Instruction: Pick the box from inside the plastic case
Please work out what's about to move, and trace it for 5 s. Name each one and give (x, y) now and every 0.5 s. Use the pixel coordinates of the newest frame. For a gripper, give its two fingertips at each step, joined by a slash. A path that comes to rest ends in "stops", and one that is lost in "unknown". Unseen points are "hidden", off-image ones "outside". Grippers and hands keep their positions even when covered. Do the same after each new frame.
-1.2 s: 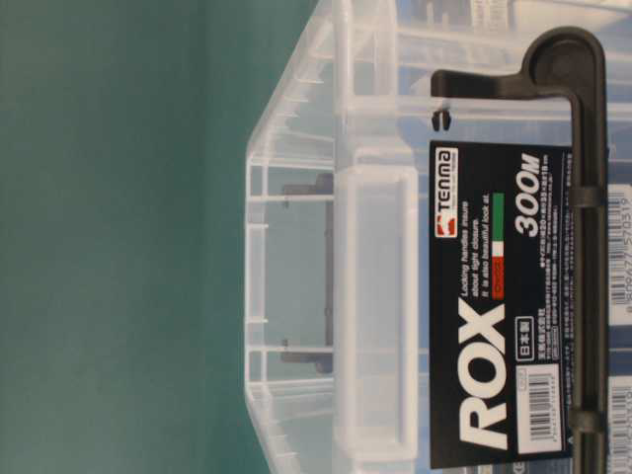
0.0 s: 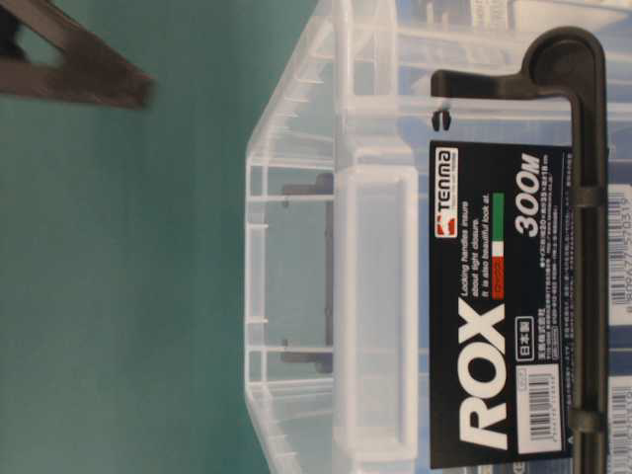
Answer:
small dark box with white labels: (579, 254) (579, 254) (579, 254) (579, 254) (579, 254) (562, 255) (392, 253) (102, 151) hidden hidden hidden
black robot gripper: (151, 93)/(84, 61) (265, 198)/(205, 180) (383, 241)/(323, 232) (489, 243)/(427, 239) (533, 254)/(477, 245) (559, 248)/(523, 244) (406, 249)/(383, 244) (107, 139)/(112, 141) outside outside outside

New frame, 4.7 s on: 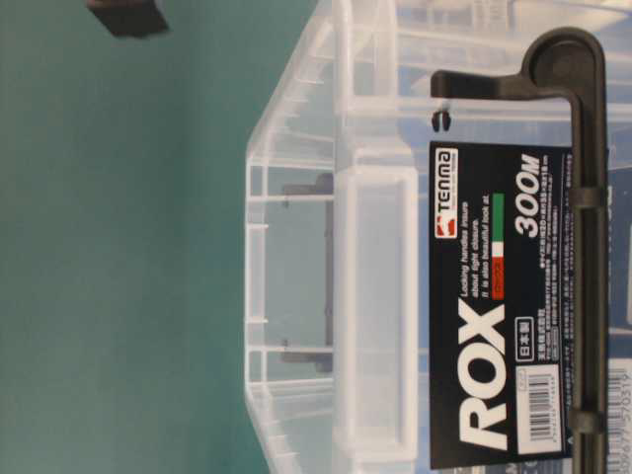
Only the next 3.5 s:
small dark box with white labels: hidden (502, 10) (505, 11) (526, 10) stops

